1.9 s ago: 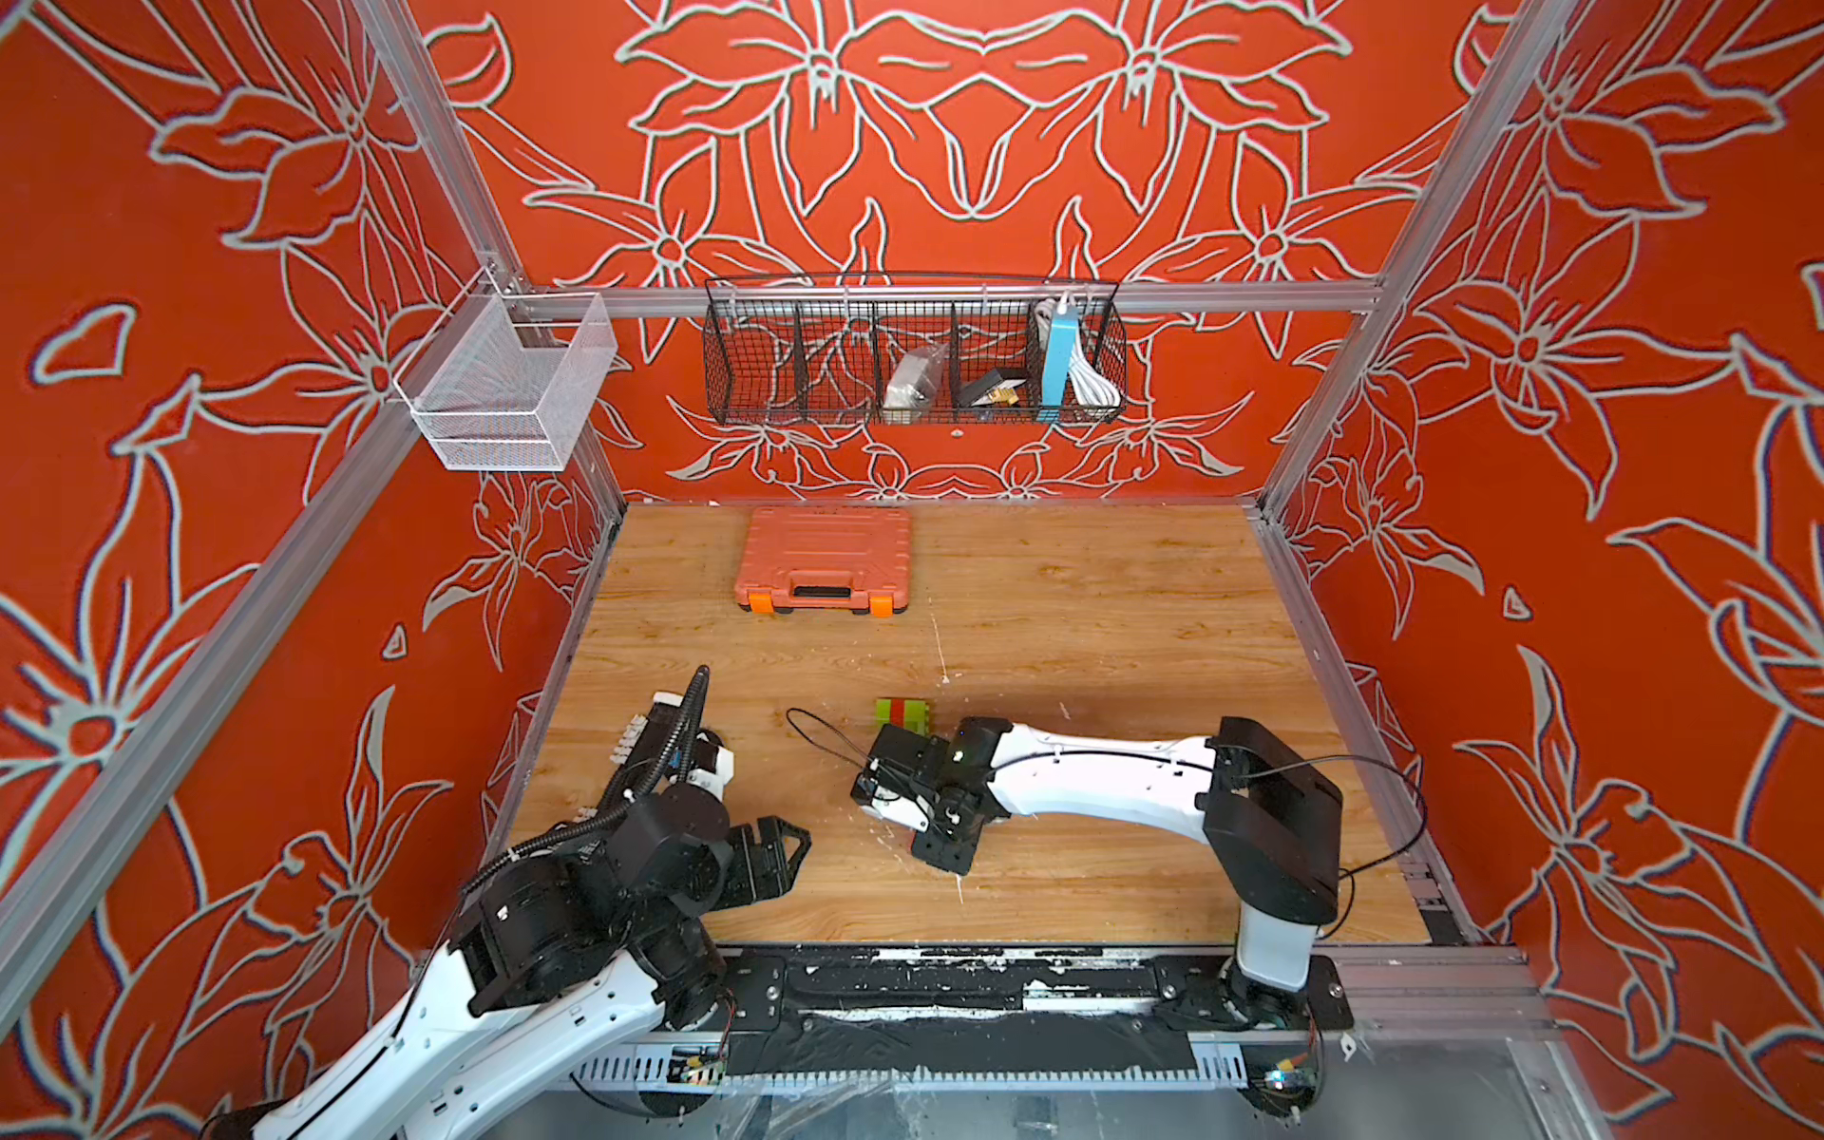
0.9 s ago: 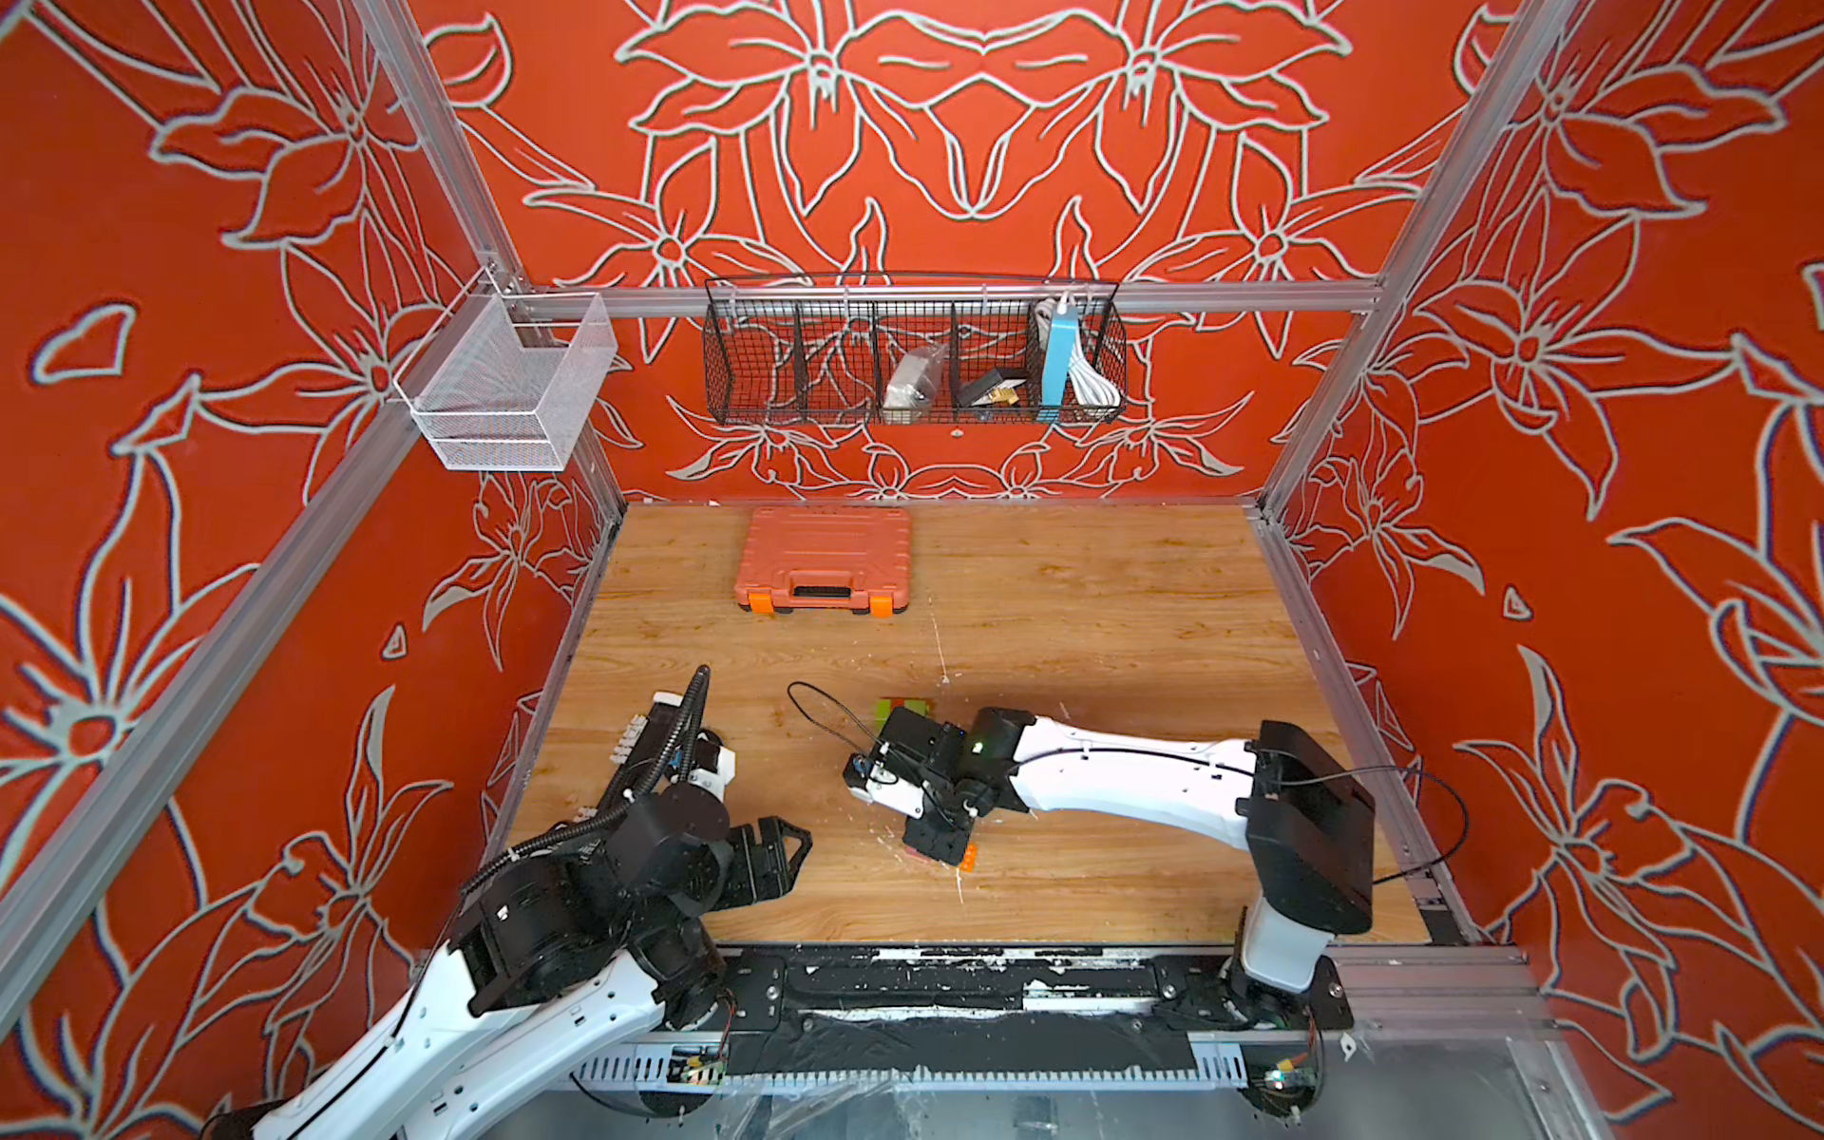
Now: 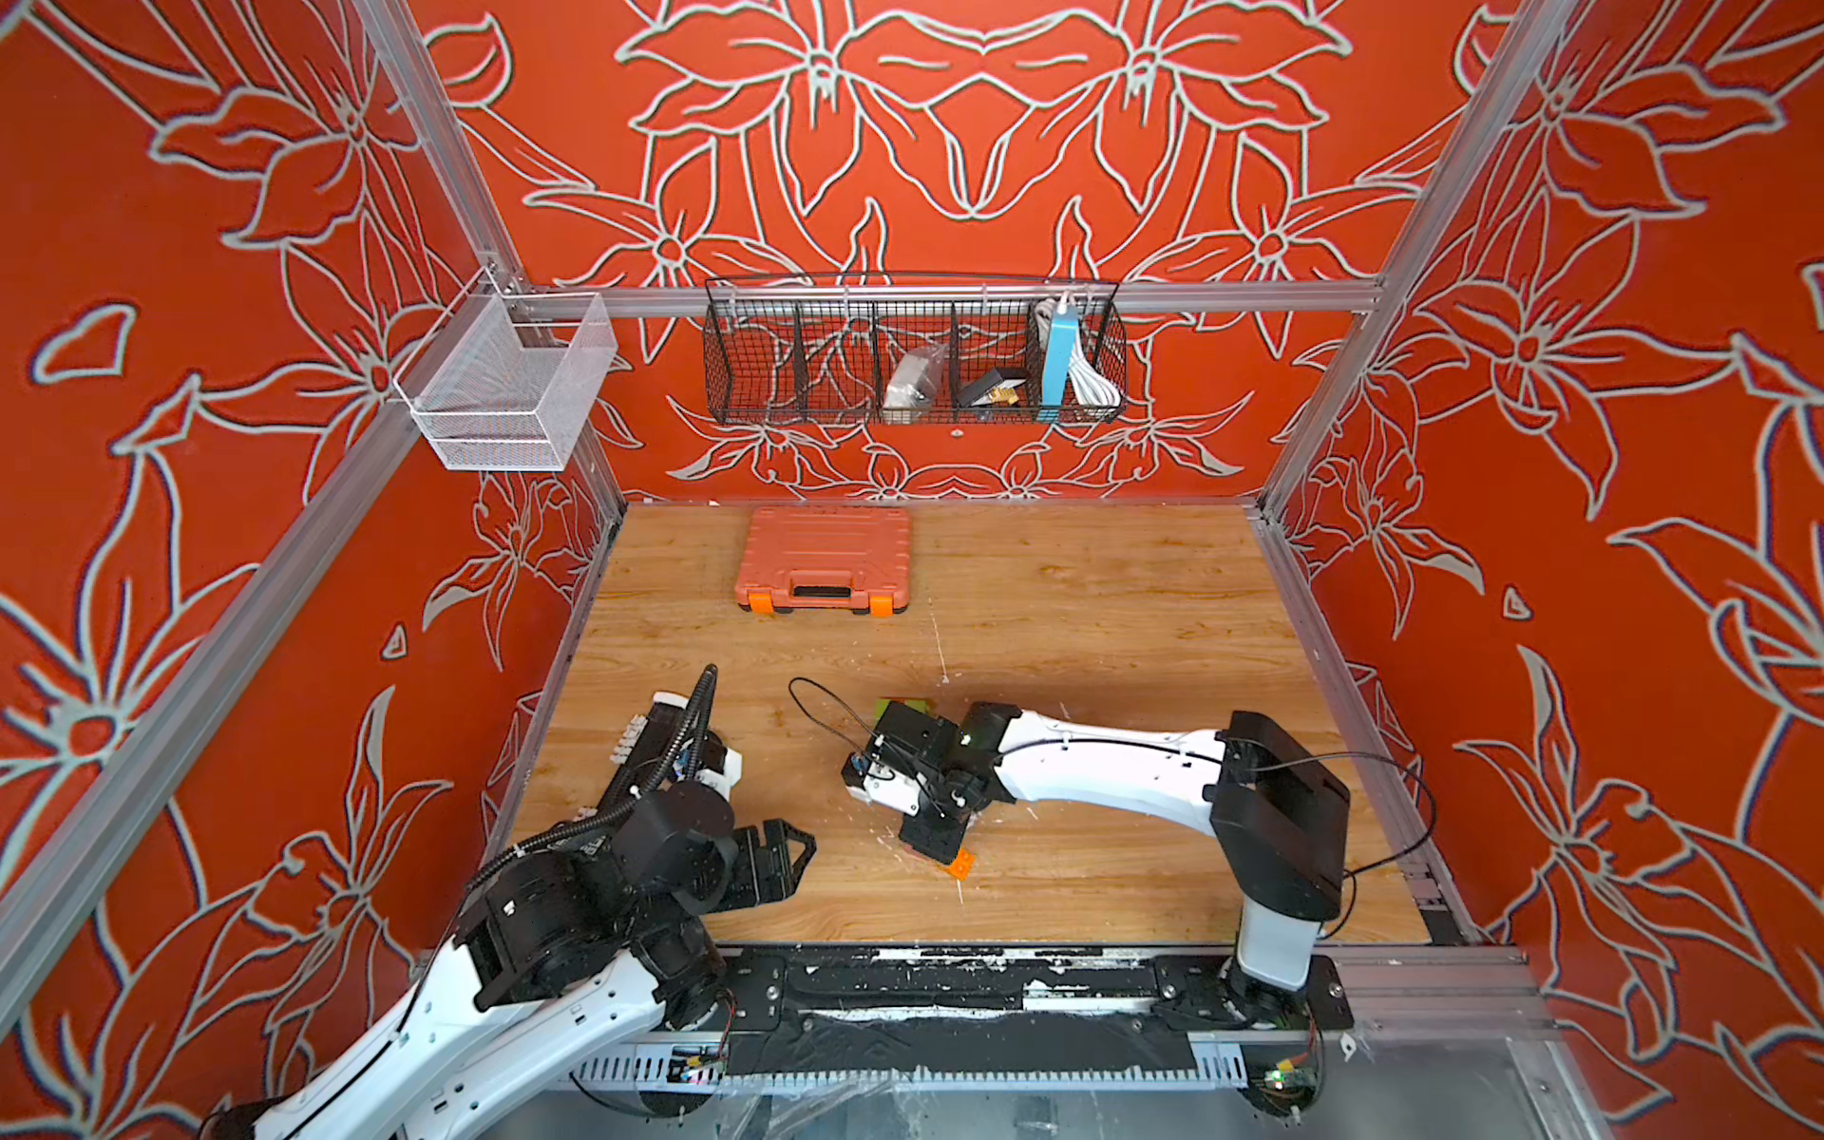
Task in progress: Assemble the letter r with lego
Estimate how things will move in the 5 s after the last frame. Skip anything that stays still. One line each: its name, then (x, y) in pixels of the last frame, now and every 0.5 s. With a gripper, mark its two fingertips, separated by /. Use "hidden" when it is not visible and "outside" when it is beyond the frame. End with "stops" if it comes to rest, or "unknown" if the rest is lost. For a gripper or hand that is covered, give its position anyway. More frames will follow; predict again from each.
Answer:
long orange lego brick: (946, 852) (941, 857) (914, 852) (909, 846) (909, 846) (909, 846) (909, 846) (909, 846) (913, 846) stops
robot's left gripper: (750, 857)/(813, 845) (751, 858)/(814, 846) (754, 856)/(818, 844) (751, 854)/(813, 842) (725, 841)/(792, 848) (703, 867)/(768, 879) stops
robot's right gripper: (920, 837)/(920, 837) (921, 834)/(921, 834) (921, 837)/(927, 817) (913, 812)/(939, 790) (893, 819)/(939, 819) (889, 829)/(931, 834) (897, 833)/(929, 834) (897, 833)/(936, 831) (900, 834)/(931, 832) stops

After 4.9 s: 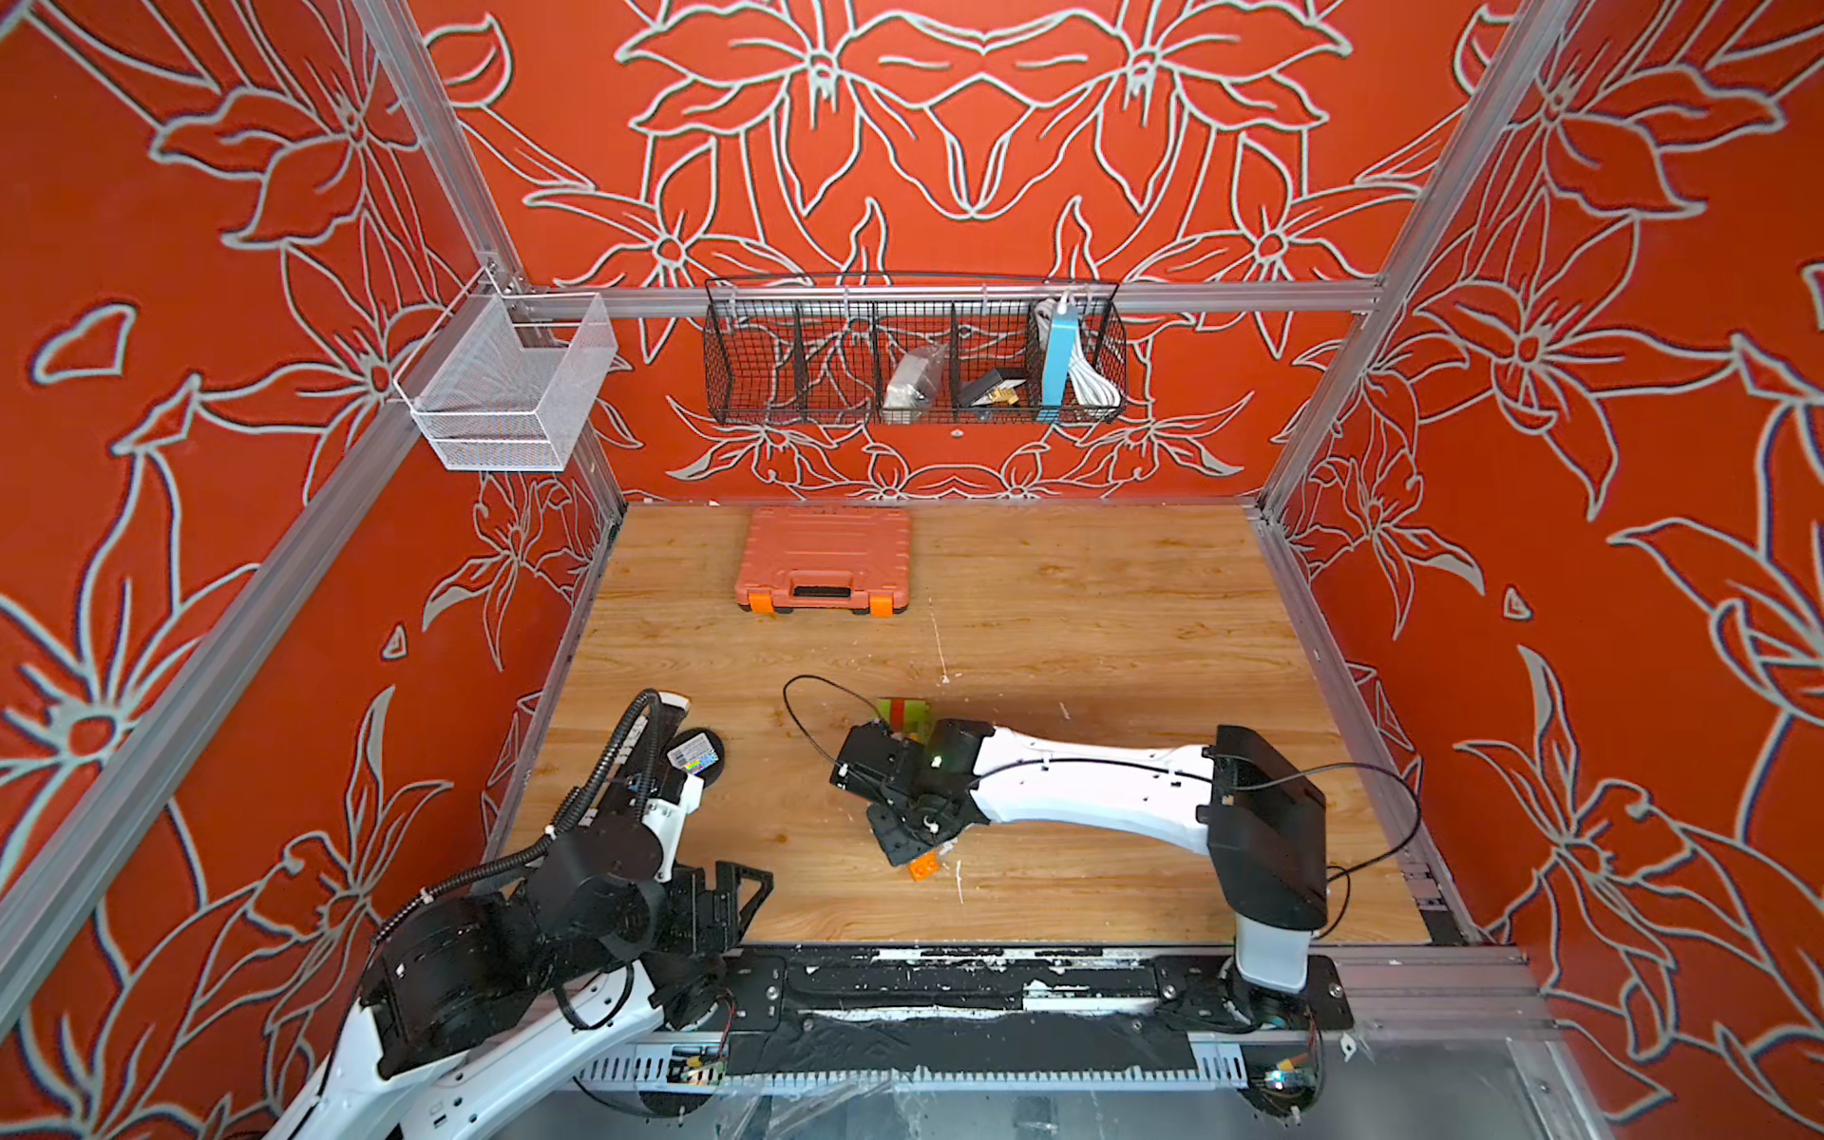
robot's right gripper: (898, 838)/(918, 827) (933, 862)/(943, 842) (917, 842)/(925, 822) stops

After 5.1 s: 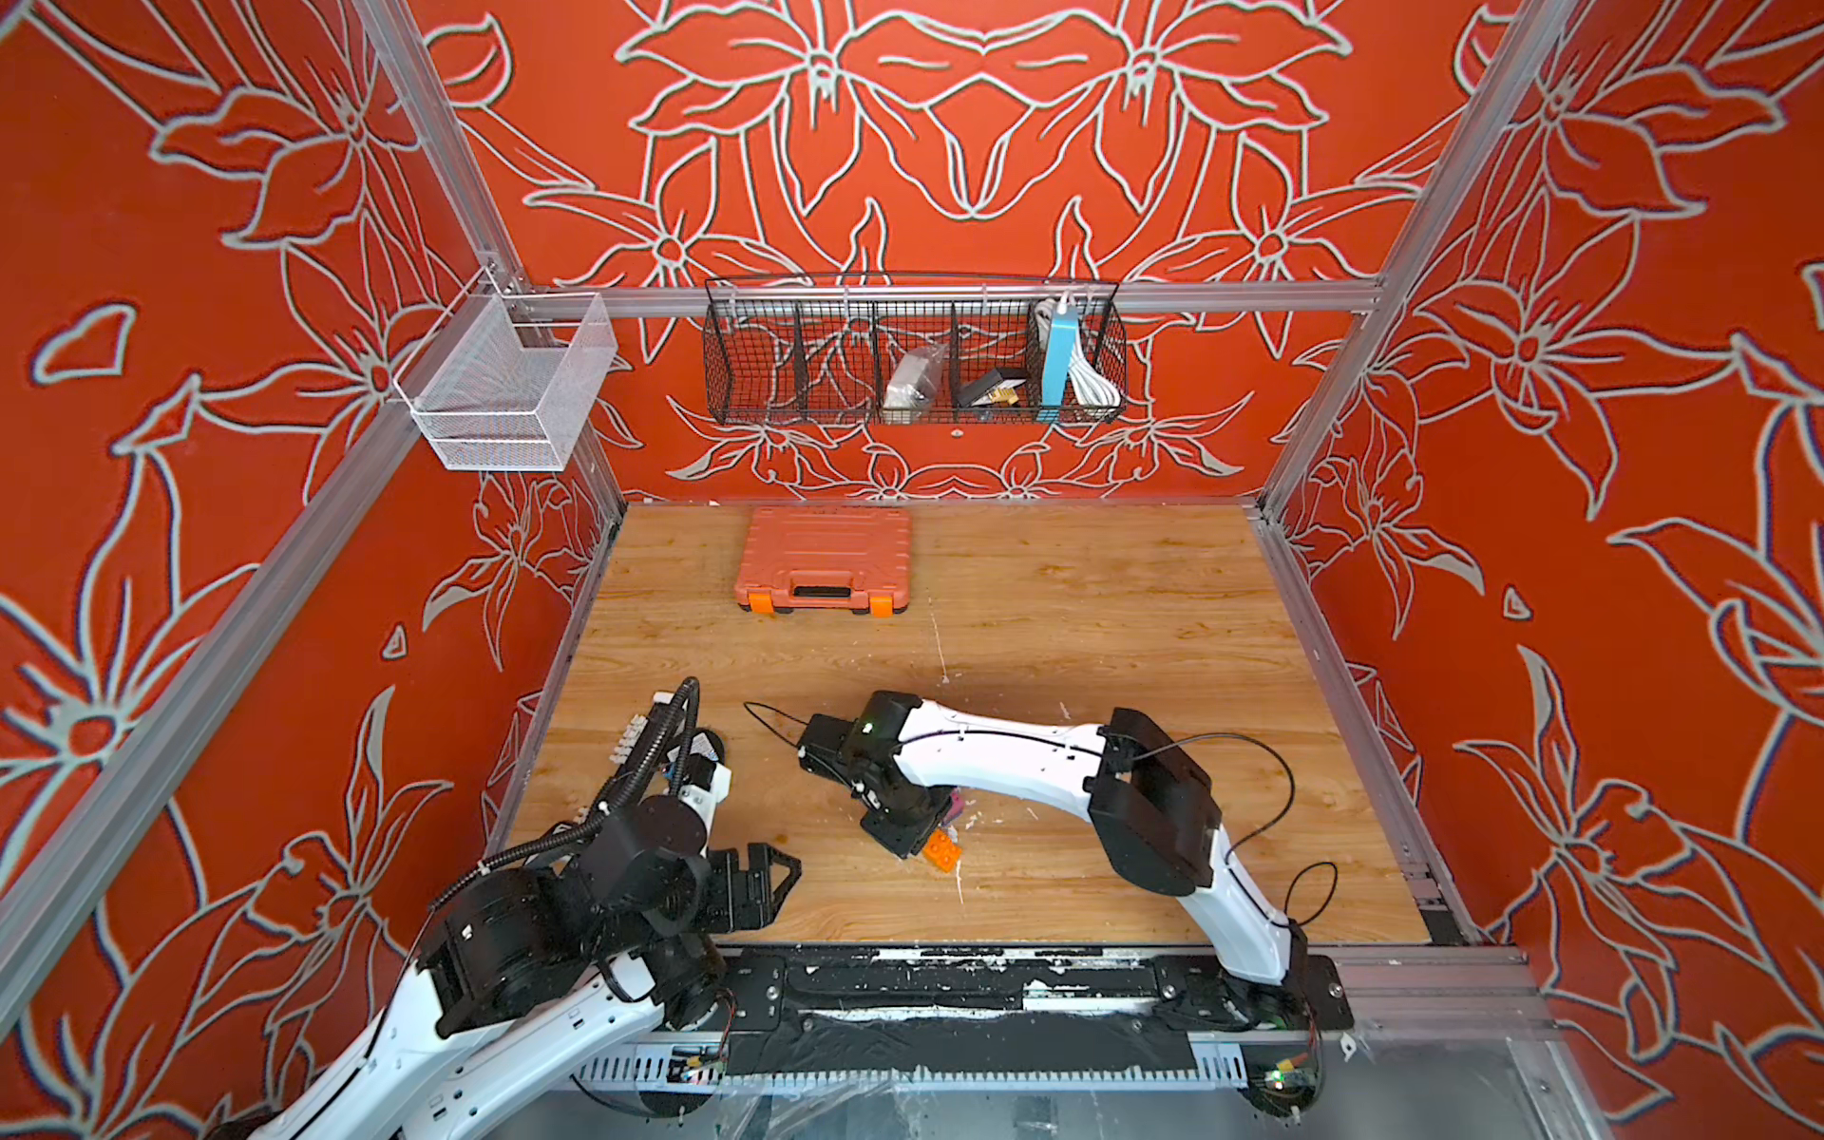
robot's right gripper: (915, 844)/(928, 826) (915, 845)/(929, 825) (904, 849)/(931, 812) (901, 819)/(920, 794) (911, 832)/(923, 814) (913, 829)/(915, 825) (912, 830)/(915, 827) (893, 816)/(908, 795) (900, 831)/(915, 809) (894, 832)/(915, 802) (881, 821)/(903, 790)

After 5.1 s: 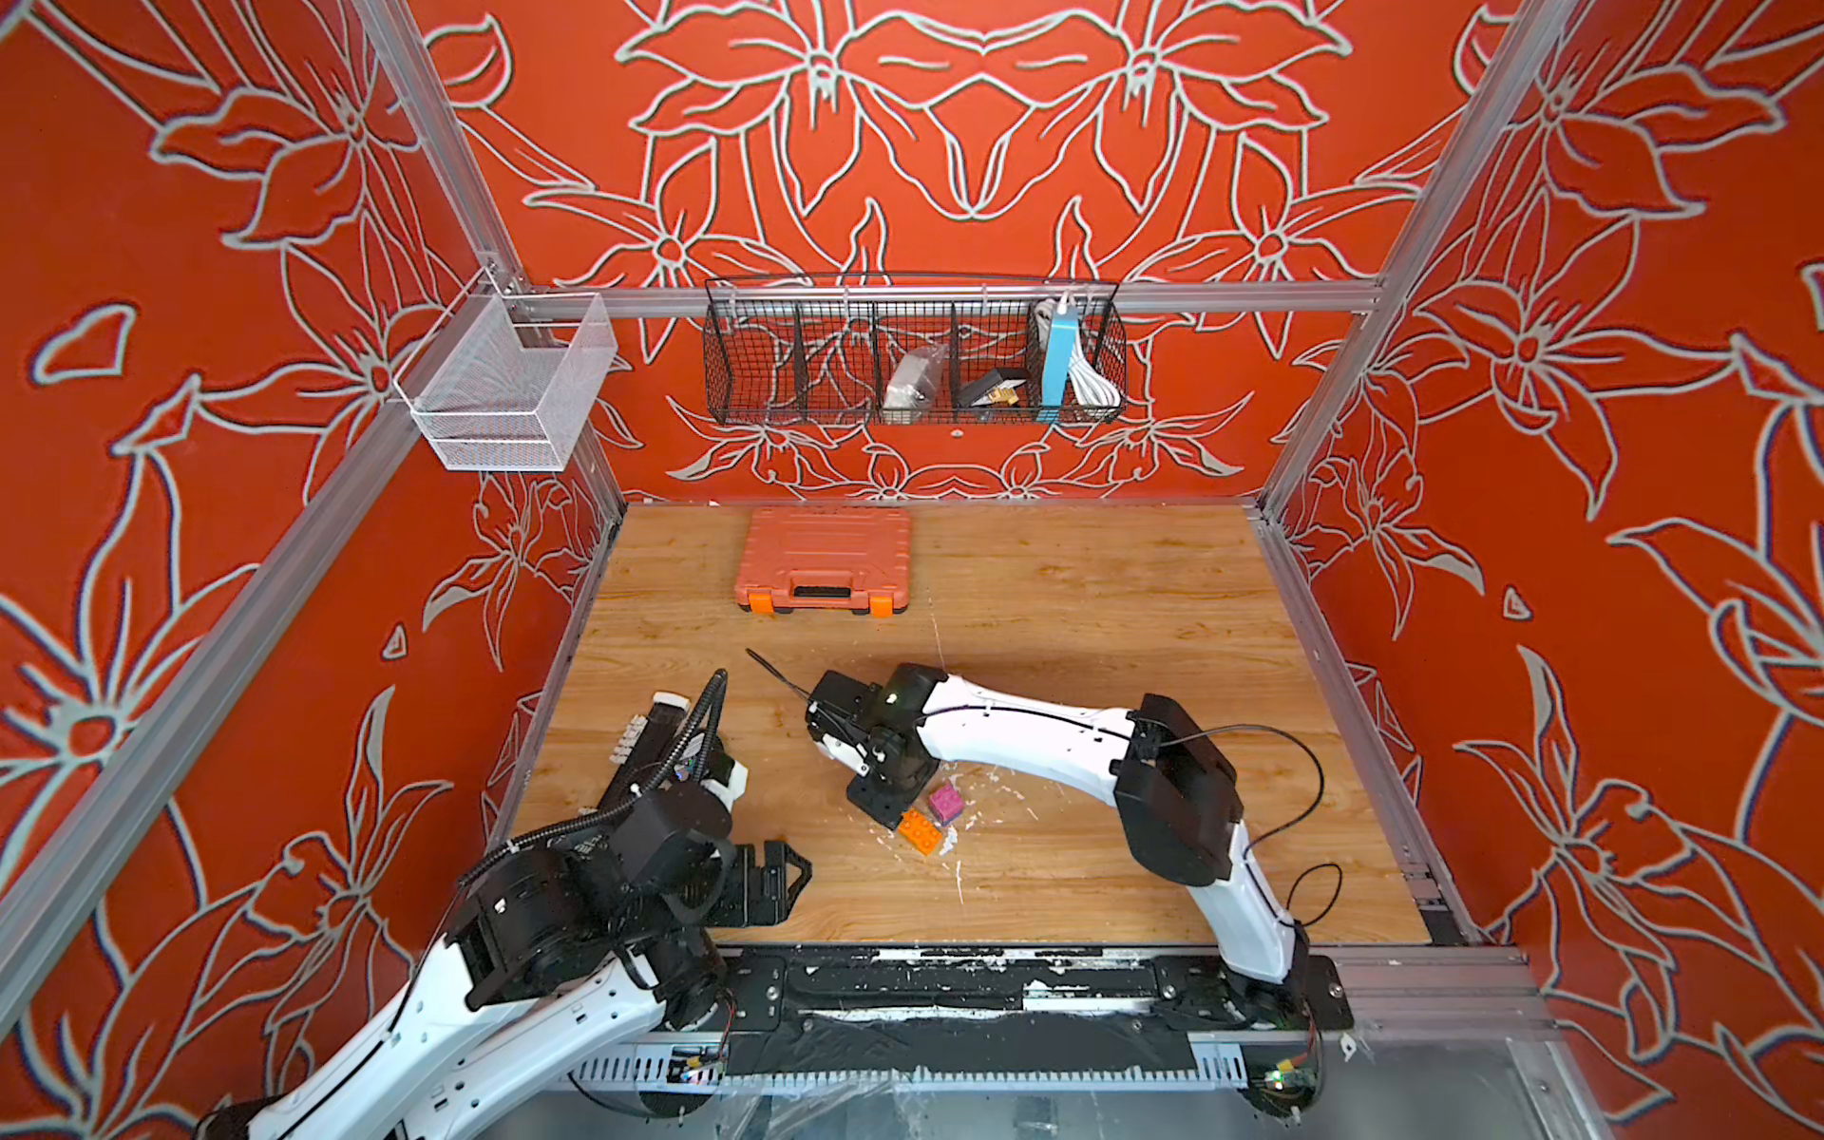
long orange lego brick: (915, 826) (915, 826) (919, 826) (950, 808) stops
robot's right gripper: (877, 819)/(899, 789) (883, 826)/(902, 799) (888, 826)/(902, 808) (907, 780)/(923, 762) (948, 798)/(964, 781) stops

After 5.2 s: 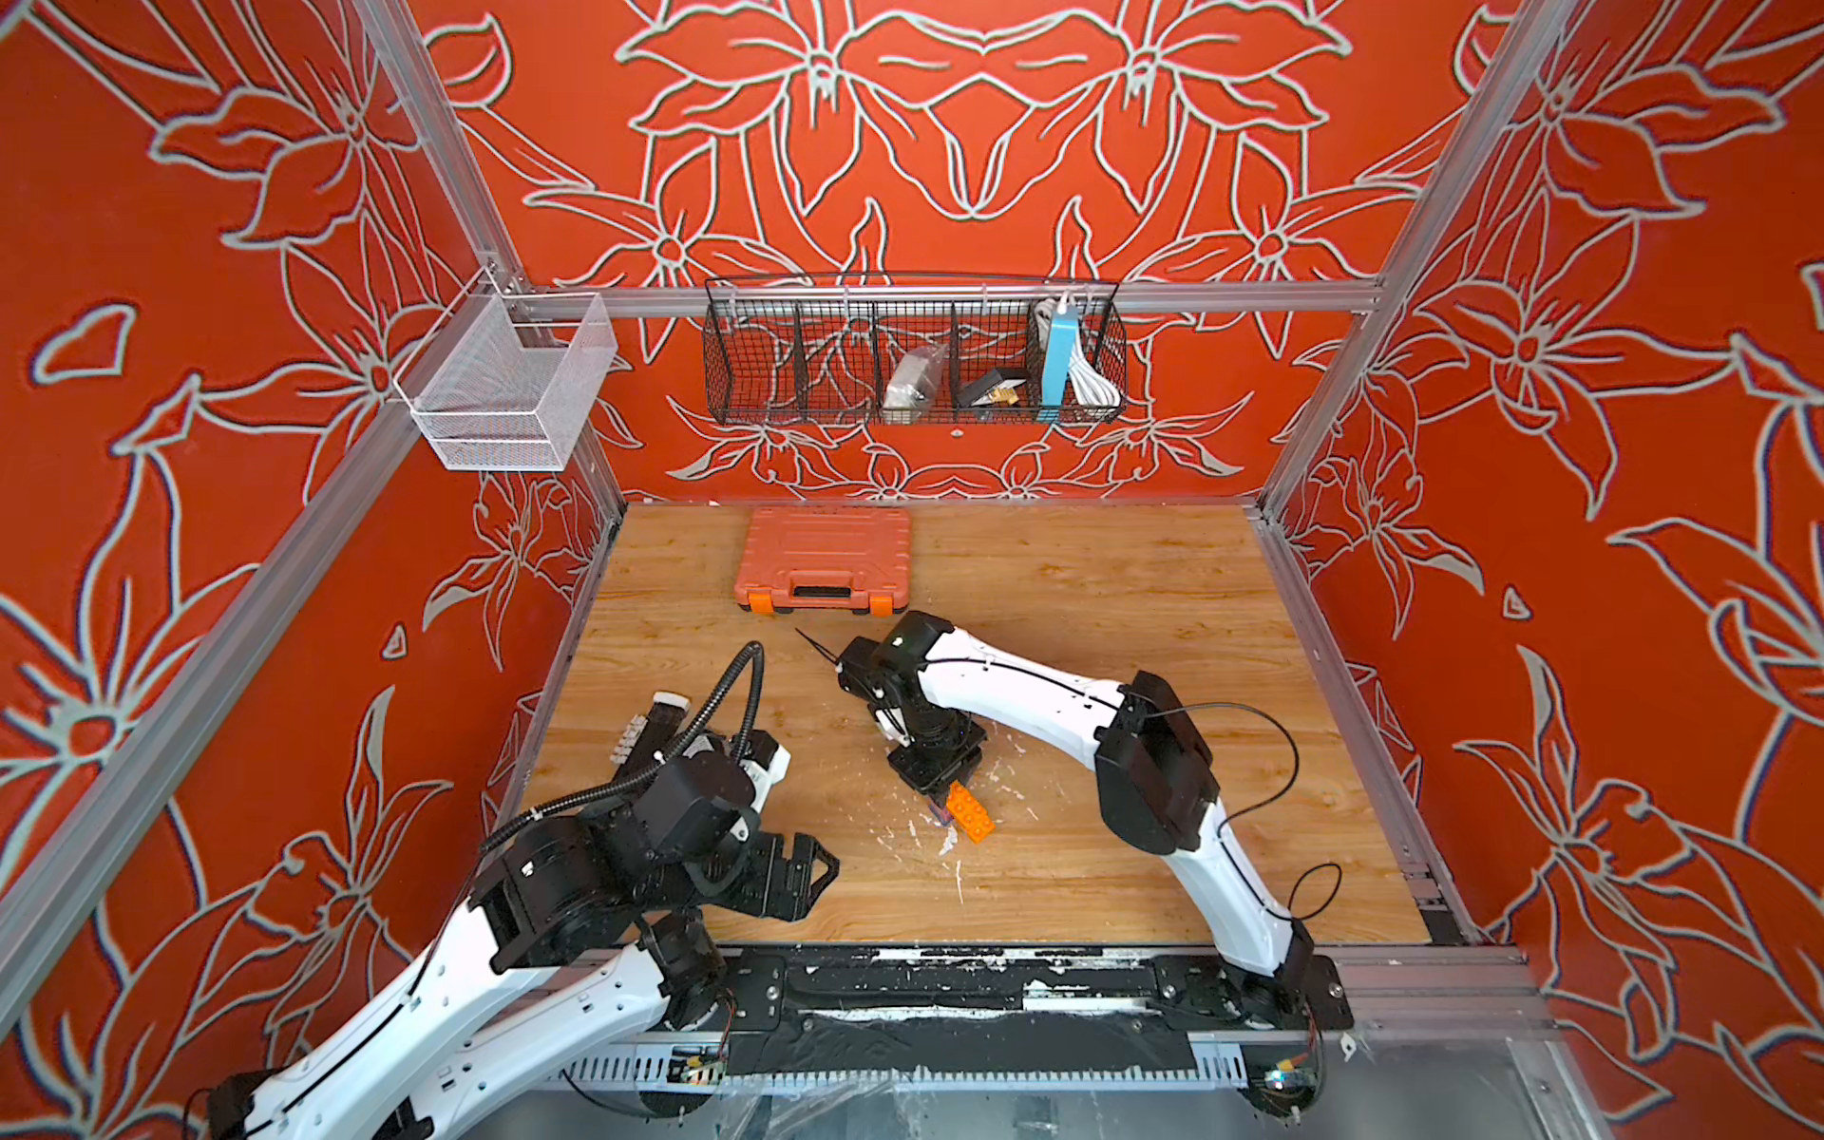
robot's right gripper: (943, 807)/(959, 792) (944, 804)/(960, 789) (940, 798)/(956, 783) (938, 799)/(956, 782) (912, 800)/(946, 769) (933, 771)/(958, 750) (946, 778)/(962, 764) (949, 788)/(961, 777) (949, 786)/(962, 775) (936, 780)/(966, 756) (933, 807)/(974, 774)

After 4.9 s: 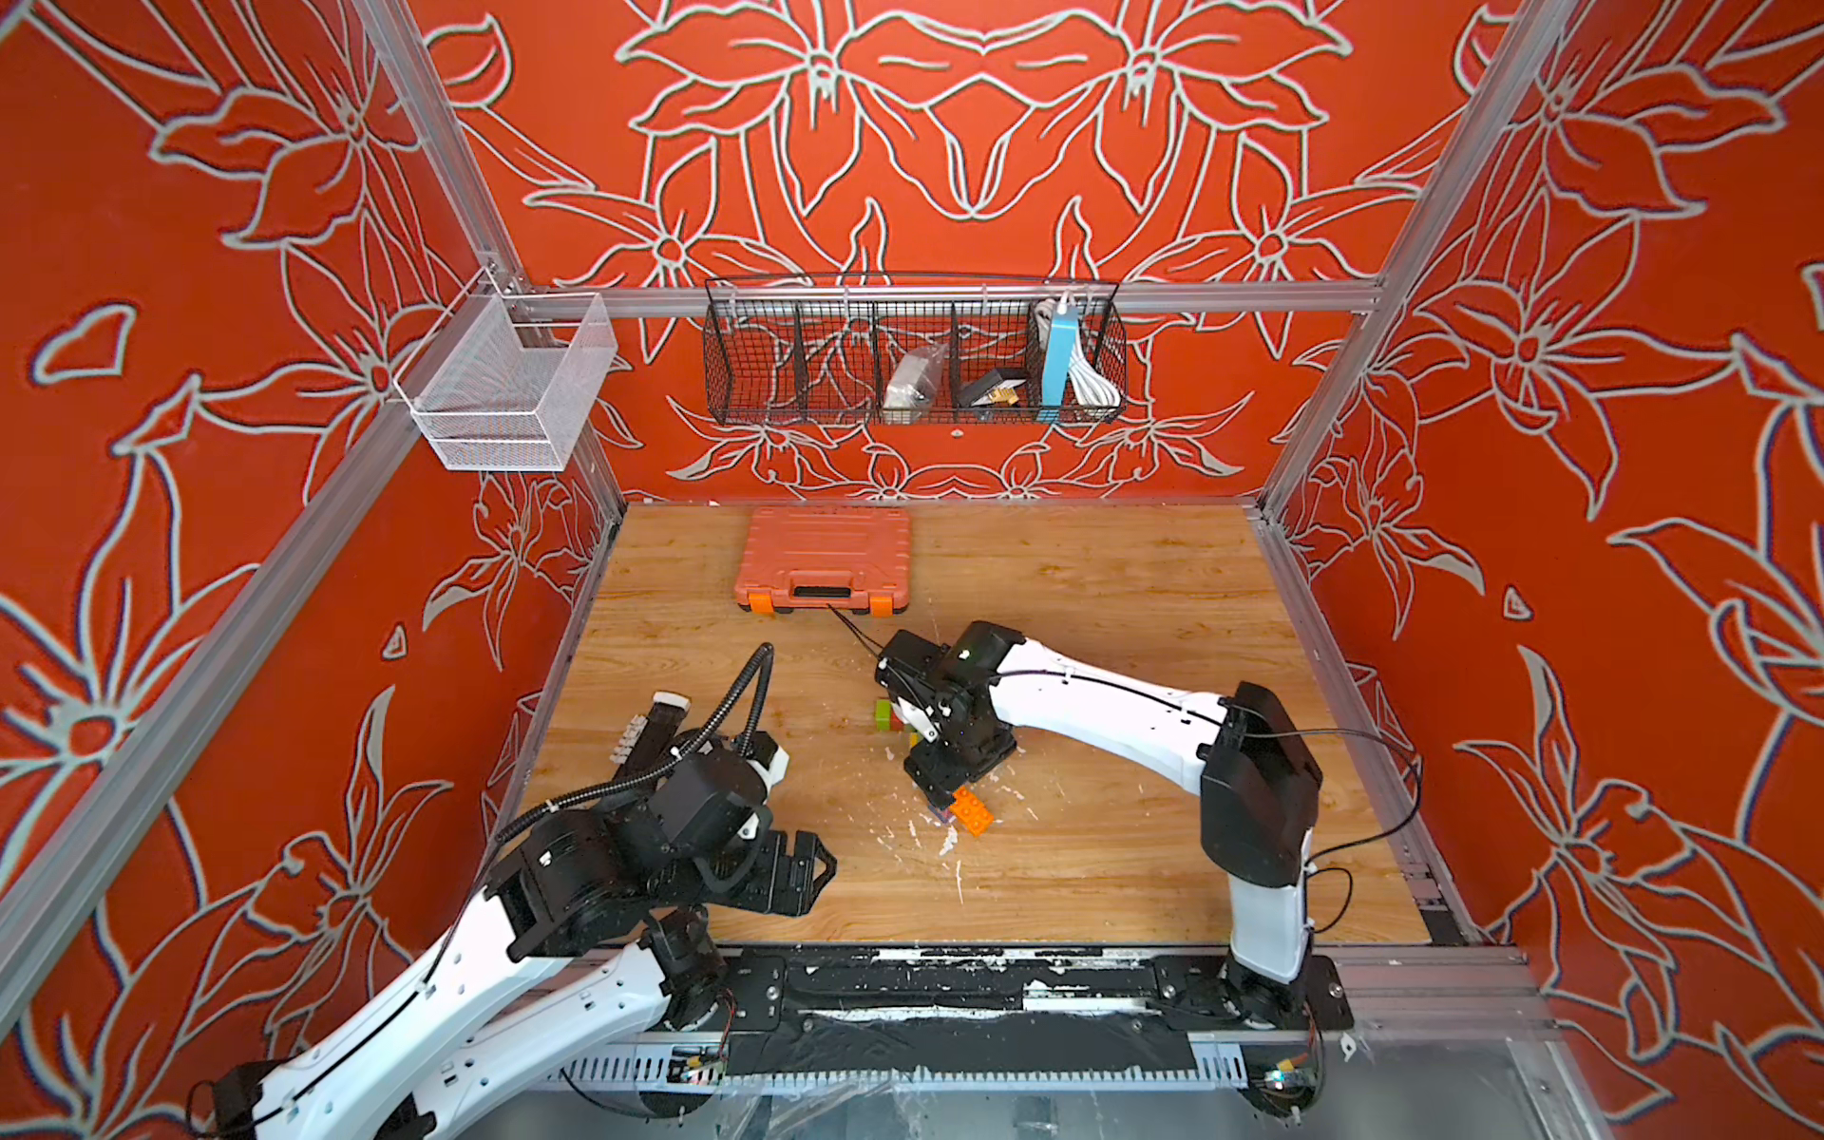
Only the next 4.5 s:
long orange lego brick: (961, 804) (961, 804) (959, 810) (941, 816) (909, 822) stops
pink lego brick: (940, 809) hidden hidden hidden (878, 812) stops
robot's left gripper: (760, 858)/(833, 868) (760, 858)/(832, 868) (759, 858)/(832, 868) (760, 859)/(833, 869) (760, 859)/(833, 868) (768, 768)/(845, 788) (710, 688)/(792, 698) (673, 705)/(745, 692) (704, 680)/(771, 674) (710, 674)/(778, 671)
robot's right gripper: (933, 802)/(975, 768) (925, 818)/(961, 789) (928, 820)/(946, 809) (882, 811)/(908, 803) (884, 798)/(918, 789) (1016, 712)/(1078, 673) (1206, 683)/(1290, 691) (1175, 676)/(1246, 680) (1171, 664)/(1242, 667) (1169, 664)/(1240, 666)

